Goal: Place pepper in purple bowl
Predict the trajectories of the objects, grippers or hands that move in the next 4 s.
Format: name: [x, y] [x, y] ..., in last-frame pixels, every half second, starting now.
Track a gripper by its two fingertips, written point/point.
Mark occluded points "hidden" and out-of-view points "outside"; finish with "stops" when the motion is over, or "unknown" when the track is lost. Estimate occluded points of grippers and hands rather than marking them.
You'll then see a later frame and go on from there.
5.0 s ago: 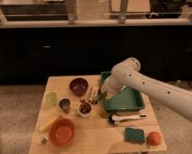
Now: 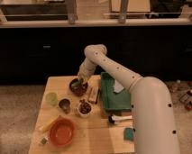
green pepper: [77, 84] [77, 83] [77, 83] [78, 82] [78, 82] [77, 82] [78, 83] [79, 84] [81, 86]
robot's right gripper: [79, 81]/[78, 80] [79, 80]/[77, 80] [79, 80]/[78, 79] [79, 79]/[78, 79] [79, 79]/[78, 79] [79, 80]/[77, 79] [82, 83]/[72, 76] [84, 84]/[70, 74] [85, 83]/[70, 73]

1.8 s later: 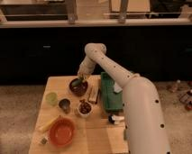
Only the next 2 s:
green pepper: [78, 82] [77, 82] [77, 82] [79, 84] [81, 85]
robot's right gripper: [79, 79]/[78, 79] [79, 79]/[77, 79] [80, 82]/[74, 77] [84, 84]/[70, 74] [85, 84]/[70, 73]

